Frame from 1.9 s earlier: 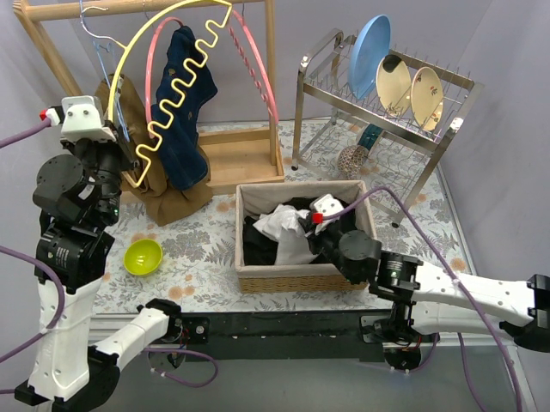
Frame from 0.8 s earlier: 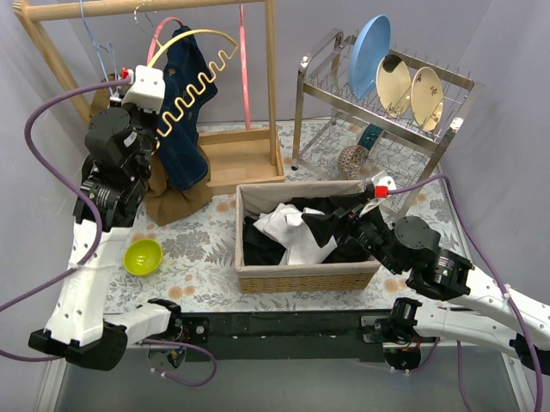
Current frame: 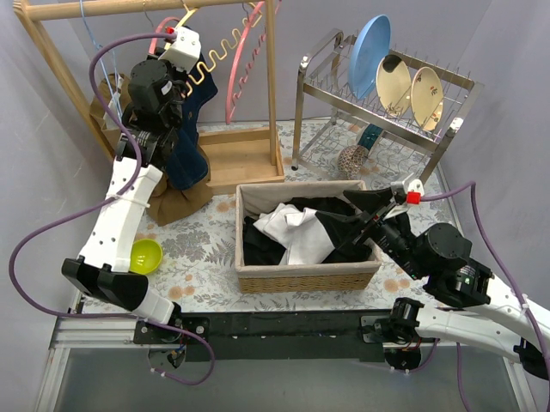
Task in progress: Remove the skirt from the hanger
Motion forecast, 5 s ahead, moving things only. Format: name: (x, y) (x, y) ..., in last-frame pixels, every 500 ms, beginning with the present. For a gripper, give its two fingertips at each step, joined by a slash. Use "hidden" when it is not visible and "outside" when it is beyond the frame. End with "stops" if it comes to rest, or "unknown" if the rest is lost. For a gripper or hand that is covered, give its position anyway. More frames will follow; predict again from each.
yellow plastic hanger: (210, 50) (216, 62) (184, 65) (183, 65) (186, 65) (191, 66) (194, 64) (195, 63) (193, 65) stops
pink plastic hanger: (164, 70) (164, 70) (160, 70) (163, 70) (166, 70) (170, 70) (174, 68) (176, 67) (175, 69) stops
pink plastic hanger: (247, 58) (236, 60) (250, 58) (251, 60) stops
blue denim skirt: (183, 112) (183, 112) (184, 110) (184, 112) (185, 112) (189, 111) (194, 110) (196, 110) (196, 111) (195, 112) (189, 112)
robot's left gripper: (157, 66)/(158, 67) (167, 82)/(168, 83) (151, 81)/(188, 90) (128, 86)/(167, 83) (144, 97)/(172, 93) (147, 96)/(160, 93) (152, 88)/(169, 83) (168, 78)/(187, 71) (172, 76)/(191, 67) (186, 76)/(190, 74) (178, 73)/(179, 73)
robot's right gripper: (315, 210)/(342, 191) (322, 209)/(348, 190) (324, 209)/(349, 190) (319, 217)/(342, 198) (319, 220)/(342, 201) (321, 220)/(343, 201) stops

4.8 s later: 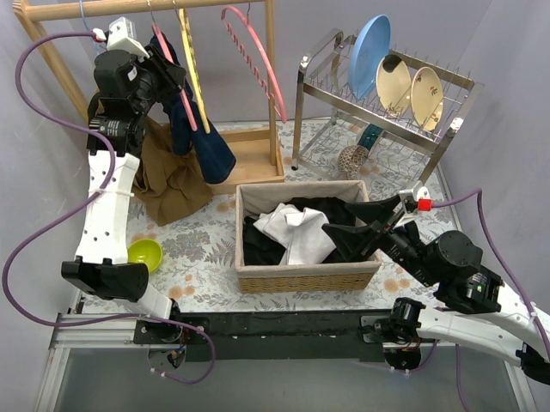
yellow plastic hanger: (192, 67) (190, 67) (195, 66) (196, 65) (194, 66) (194, 66) (195, 66) (196, 66) (196, 65) (198, 65) (206, 65)
pink plastic hanger: (173, 70) (172, 70) (167, 69) (165, 69) (164, 64) (160, 62) (149, 71) (149, 99) (160, 133) (154, 136) (169, 129)
pink plastic hanger: (255, 60) (254, 60) (254, 60) (250, 60) (249, 60) (247, 61) (246, 61) (244, 61) (243, 61) (245, 61) (251, 60)
blue denim skirt: (194, 112) (184, 112) (181, 121) (182, 122) (179, 119) (180, 116) (172, 126) (171, 153) (181, 181) (184, 181) (223, 170)
robot's left gripper: (178, 72)/(183, 69) (177, 73)/(178, 73) (173, 64)/(174, 64) (167, 64)/(169, 63) (168, 54)/(169, 53) (163, 48)/(164, 48) (151, 57)/(152, 56) (146, 95)/(147, 95) (158, 131)/(159, 130) (142, 131)/(143, 130) (133, 125)/(135, 124)
robot's right gripper: (321, 223)/(343, 204) (318, 224)/(340, 204) (313, 226)/(334, 207) (312, 227)/(333, 208) (313, 227)/(334, 208) (316, 227)/(336, 208) (284, 227)/(303, 203) (214, 214)/(235, 185) (163, 236)/(182, 210) (207, 215)/(207, 215) (282, 194)/(282, 194)

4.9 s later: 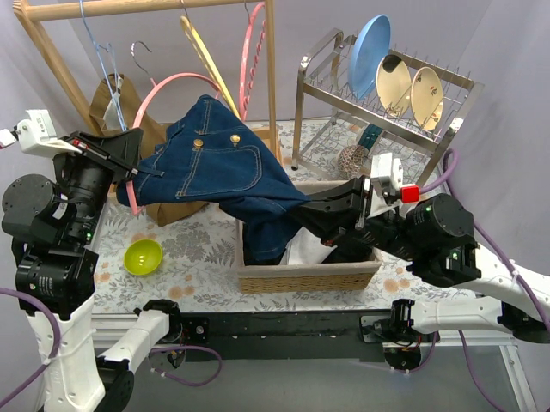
yellow plastic hanger: (208, 66) (203, 63) (216, 66) (222, 64) (230, 55) (225, 62) (219, 63) (221, 63) (222, 63) (220, 63) (226, 63)
pink plastic hanger: (168, 129) (171, 128) (174, 128) (175, 139) (163, 159) (148, 144) (150, 109) (155, 82) (160, 76) (171, 72) (165, 66)
blue denim skirt: (222, 172) (229, 161) (234, 151) (243, 150) (275, 180) (300, 200) (285, 208) (297, 230) stops
robot's left gripper: (134, 126)/(135, 125) (129, 125)/(131, 124) (123, 128)/(124, 127) (138, 147)/(140, 147) (130, 155)/(132, 155) (106, 147)/(108, 146) (121, 102)/(123, 102) (133, 70)/(135, 70) (141, 64)/(143, 63) (149, 76)/(174, 73) (117, 82)/(153, 75)
robot's right gripper: (279, 201)/(279, 201) (300, 162)/(300, 162) (291, 134)/(291, 134) (288, 91)/(288, 91) (309, 71)/(309, 71) (305, 103)/(305, 103) (304, 143)/(304, 143) (312, 220)/(312, 220) (298, 232)/(318, 227) (299, 221)/(324, 211) (302, 220)/(325, 207)

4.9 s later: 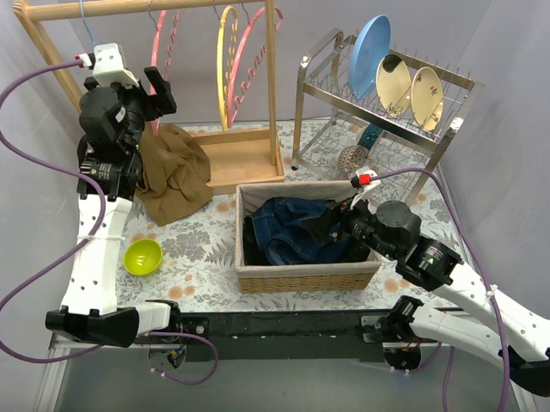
pink plastic hanger: (164, 65) (166, 69) (170, 68) (165, 68) (171, 68) (171, 68) (167, 68) (172, 67) (176, 68) (179, 66) (181, 65)
blue wire hanger: (108, 76) (108, 76) (108, 76) (103, 75) (99, 63) (94, 58) (92, 64) (95, 96) (117, 125) (133, 146) (138, 159)
brown pleated skirt: (155, 157) (155, 157) (155, 157) (155, 157) (153, 151) (149, 145) (146, 145) (152, 166) (166, 192) (182, 206) (185, 219)
robot's left gripper: (131, 87)/(165, 81) (93, 77)/(121, 67) (97, 102)/(112, 95) (116, 103)/(116, 103) (108, 87)/(108, 87) (104, 81)/(104, 81) (104, 87)/(104, 87) (114, 130)/(114, 130) (130, 169)/(130, 169) (137, 189)/(137, 189) (146, 201)/(146, 201)
robot's right gripper: (302, 219)/(325, 206) (302, 224)/(324, 210) (306, 223)/(328, 208) (306, 222)/(328, 207) (306, 223)/(327, 207) (305, 222)/(326, 207) (308, 222)/(329, 206) (287, 211)/(304, 191) (225, 173)/(240, 145) (178, 164)/(193, 128) (182, 148)/(197, 117)

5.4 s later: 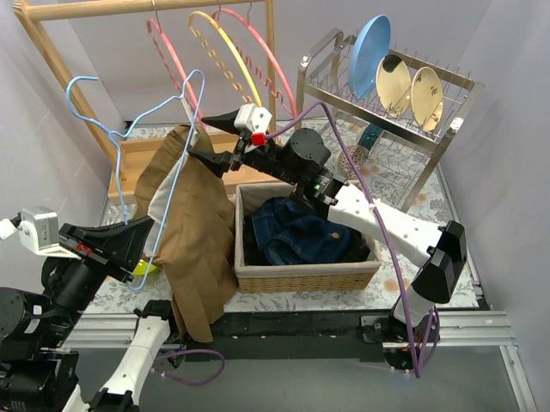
pink plastic hanger: (256, 59) (254, 59) (255, 59) (256, 59) (252, 60) (248, 60) (250, 60) (249, 61) (246, 61) stops
blue wire hanger: (147, 167) (148, 174) (149, 175) (146, 178) (150, 173) (153, 165) (126, 148) (76, 112) (63, 80) (58, 53) (45, 56)
brown pleated skirt: (189, 227) (187, 233) (188, 235) (192, 224) (204, 199) (211, 186) (201, 206) (185, 254) (189, 260) (189, 247) (195, 262)
robot's left gripper: (149, 212)/(149, 212) (150, 219)/(150, 219) (152, 218)/(152, 218) (144, 224)/(144, 224) (150, 218)/(150, 218) (159, 218)/(159, 218) (140, 207)/(140, 207) (127, 182)/(127, 182) (118, 139)/(118, 139) (121, 109)/(121, 109) (89, 76)/(89, 76)
robot's right gripper: (188, 149)/(202, 119) (191, 147)/(202, 125) (184, 154)/(195, 132) (196, 139)/(197, 138) (228, 102)/(229, 102) (230, 83)/(231, 83) (228, 101)/(228, 100) (196, 189)/(196, 188) (207, 251)/(206, 250) (189, 252)/(188, 250) (206, 253)/(206, 252)

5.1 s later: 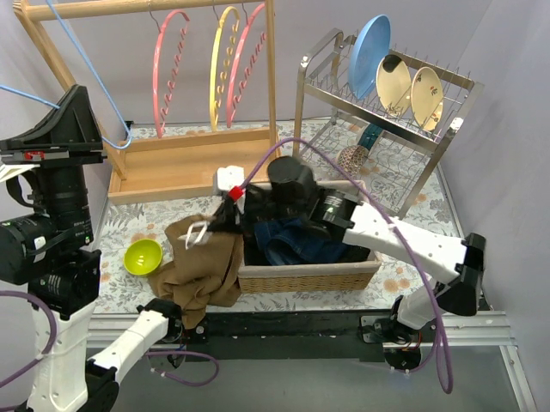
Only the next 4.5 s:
blue wire hanger: (41, 60) (36, 92) (48, 96) (53, 88) (47, 91) (46, 93) (52, 87) (61, 78) (67, 76) (88, 77)
brown pleated skirt: (197, 268) (236, 196) (270, 179) (284, 146) (291, 145) (317, 145) (324, 169) (309, 209) (301, 222) (300, 224)
robot's left gripper: (80, 82)/(80, 82) (75, 122)/(75, 122) (78, 132)/(78, 132) (88, 135)/(88, 135) (78, 134)/(78, 134) (79, 136)/(79, 136) (83, 135)/(83, 135) (93, 126)/(93, 126) (99, 126)/(99, 126) (107, 124)/(107, 124)
robot's right gripper: (204, 226)/(204, 225) (240, 105)/(241, 103) (266, 62)/(267, 61) (313, 12)/(315, 10) (320, 10)/(322, 9) (353, 10)/(355, 8) (322, 72)/(323, 71) (291, 174)/(292, 173) (292, 243)/(293, 243) (284, 247)/(304, 238)

